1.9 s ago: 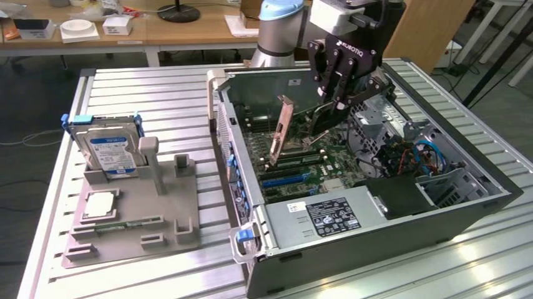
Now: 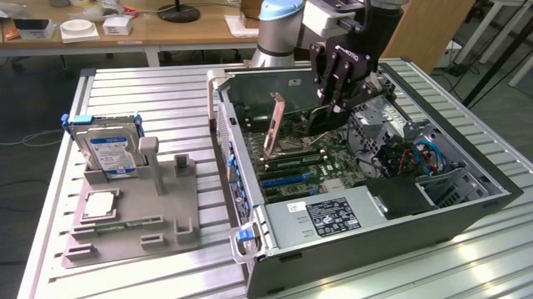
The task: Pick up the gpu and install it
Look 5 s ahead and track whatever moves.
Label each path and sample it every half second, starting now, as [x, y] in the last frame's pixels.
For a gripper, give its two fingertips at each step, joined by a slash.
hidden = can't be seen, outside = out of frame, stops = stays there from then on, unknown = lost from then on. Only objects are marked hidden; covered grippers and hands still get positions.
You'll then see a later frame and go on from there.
graphics card: [307, 125] [306, 128] [305, 129] [304, 131] [303, 133] [302, 136] [302, 138] [303, 141] [303, 142] stops
gripper: [321, 114]/[327, 121] [321, 117]/[326, 123] [320, 119]/[325, 126] [319, 122]/[324, 129] [319, 126]/[323, 132] [317, 130]/[321, 136] [317, 133]/[321, 139] [319, 134]/[323, 141] [319, 135]/[323, 141] stops

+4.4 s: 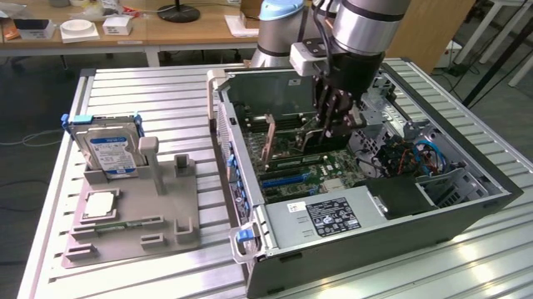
graphics card: [303, 143] [303, 145] [302, 147] [300, 151] [298, 154] [296, 157] [294, 159] [292, 162] [290, 163] [288, 165] [285, 166]
gripper: [319, 136]/[323, 142] [318, 138]/[322, 144] [317, 140]/[321, 147] [315, 144]/[319, 150] [310, 148]/[314, 154] [306, 151]/[310, 158] [305, 154]/[308, 161] [303, 156]/[307, 163] [300, 158]/[303, 164] stops

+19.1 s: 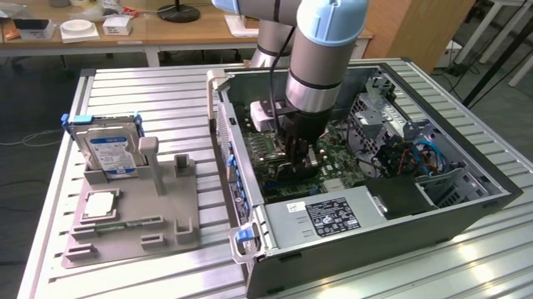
gripper: [289, 168]/[292, 174] [288, 165]/[294, 176] [287, 161]/[296, 179] [288, 157]/[297, 177] [289, 151]/[299, 170] [290, 152]/[298, 169] [291, 154]/[297, 167] [293, 159]/[295, 163] stops

